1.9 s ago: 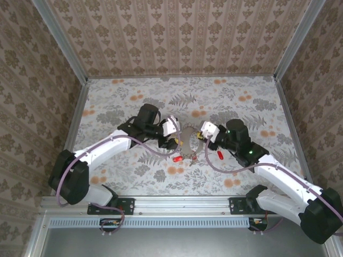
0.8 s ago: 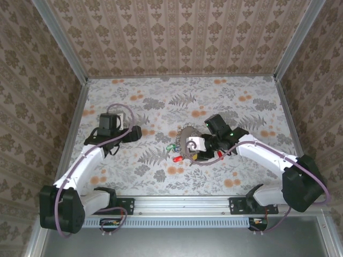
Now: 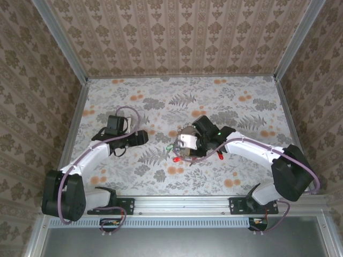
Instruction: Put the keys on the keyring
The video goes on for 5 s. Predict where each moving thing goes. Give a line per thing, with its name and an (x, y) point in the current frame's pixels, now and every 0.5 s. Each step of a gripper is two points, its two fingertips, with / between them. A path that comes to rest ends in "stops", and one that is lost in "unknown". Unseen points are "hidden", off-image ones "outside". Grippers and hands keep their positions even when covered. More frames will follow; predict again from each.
large metal keyring plate with tagged keys: (191, 141) (191, 141) (192, 141) (196, 141) (196, 141) (196, 141) (197, 140) stops
robot's left gripper: (131, 140)/(146, 137) (131, 143)/(145, 140) (128, 145)/(143, 140) (128, 146)/(142, 141) (130, 143)/(144, 139) (132, 142)/(147, 138) (131, 142)/(146, 138) (132, 142)/(146, 138) (136, 140)/(149, 137) stops
robot's right gripper: (189, 153)/(190, 146) (177, 140)/(188, 134) (174, 157)/(187, 143) (207, 145)/(223, 136) (193, 151)/(201, 149) (196, 159)/(206, 157) (218, 155)/(227, 155) (190, 147)/(195, 148) (193, 152)/(196, 154) (195, 151)/(198, 154) (200, 150)/(202, 153)

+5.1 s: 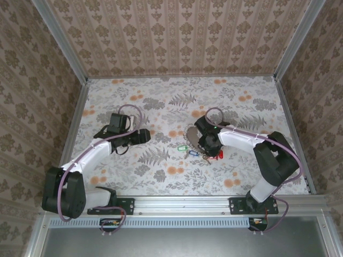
large metal keyring plate with tagged keys: (200, 140) (200, 140) (200, 141) (200, 142) (196, 147) stops
robot's left gripper: (135, 139)/(148, 136) (136, 139)/(150, 137) (136, 139)/(149, 137) (135, 139)/(149, 137) (135, 139)/(149, 137) (136, 140)/(150, 138) (140, 140)/(152, 139) (140, 140)/(152, 139) (140, 140)/(152, 139) (140, 141)/(153, 140) (148, 142)/(159, 143)
robot's right gripper: (203, 150)/(207, 153) (197, 148)/(201, 149) (188, 151)/(193, 152) (188, 153)/(193, 153) (180, 163)/(186, 163) (185, 157)/(192, 157) (194, 160)/(198, 162) (193, 162)/(196, 163) (192, 161)/(195, 162) stops

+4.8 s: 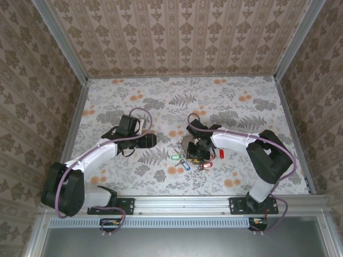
large metal keyring plate with tagged keys: (196, 148) (196, 148) (196, 148) (196, 148) (196, 148) (196, 147) (195, 145) (193, 142) stops
robot's left gripper: (143, 141)/(155, 141) (154, 147)/(163, 149) (142, 147)/(151, 144) (141, 151)/(148, 148) (141, 152)/(147, 149) (141, 152)/(147, 149) (154, 140)/(160, 142) (175, 142)/(178, 148) (183, 143)/(185, 148) (185, 142)/(186, 145) (187, 143)/(188, 146)
robot's right gripper: (190, 159)/(193, 160) (182, 144)/(186, 141) (192, 156)/(191, 153) (191, 161)/(190, 159) (191, 161)/(190, 159) (190, 159)/(190, 159) (189, 152)/(189, 152) (188, 147)/(188, 147) (187, 145)/(187, 144) stops

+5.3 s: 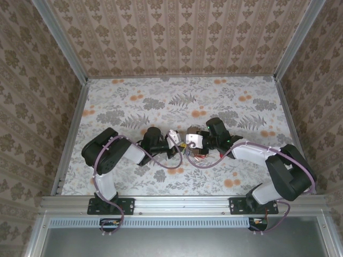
large metal keyring plate with tagged keys: (194, 141) (193, 147) (191, 147) (191, 147) (190, 146) (189, 147) (187, 148) (187, 147) (186, 147) stops
robot's left gripper: (187, 145)/(187, 145) (188, 143)/(188, 144) (188, 145)/(188, 145) (188, 146)/(188, 146) (188, 145)/(188, 145) (184, 143)/(184, 148) (183, 139)/(183, 145) stops
robot's right gripper: (188, 144)/(188, 143) (196, 147)/(196, 141) (192, 148)/(192, 143) (190, 147)/(190, 143) (189, 146)/(189, 145) (189, 144)/(189, 144) (188, 144)/(188, 143) (187, 143)/(187, 142) stops

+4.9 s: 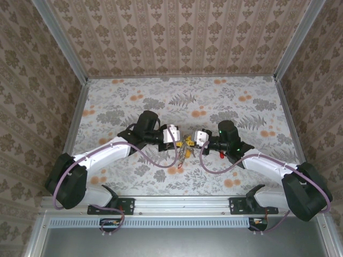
large metal keyring plate with tagged keys: (183, 148) (183, 148) (183, 147) (177, 149) (175, 151) (176, 153) (176, 152) (176, 151) (175, 150) (176, 151) (177, 153)
key with solid red tag: (220, 151) (220, 151) (220, 151) (220, 151) (220, 151) (220, 151) (220, 151) (219, 147) (212, 138) (196, 145) (185, 147)
robot's left gripper: (182, 138)/(182, 144) (182, 140)/(182, 143) (182, 141)/(182, 142) (177, 142)/(177, 142) (173, 143)/(173, 144) (175, 145)/(175, 145) (175, 144)/(175, 145) (175, 143)/(175, 144) (173, 144)/(173, 144) (173, 143)/(173, 144) (175, 146)/(175, 146)
robot's right gripper: (186, 141)/(186, 141) (186, 141)/(186, 141) (185, 142)/(185, 141) (193, 134)/(199, 126) (226, 139)/(230, 140) (222, 147)/(227, 150) (221, 146)/(224, 149) (221, 146)/(221, 146) (213, 134)/(214, 134) (197, 139)/(197, 139) (186, 144)/(186, 144)

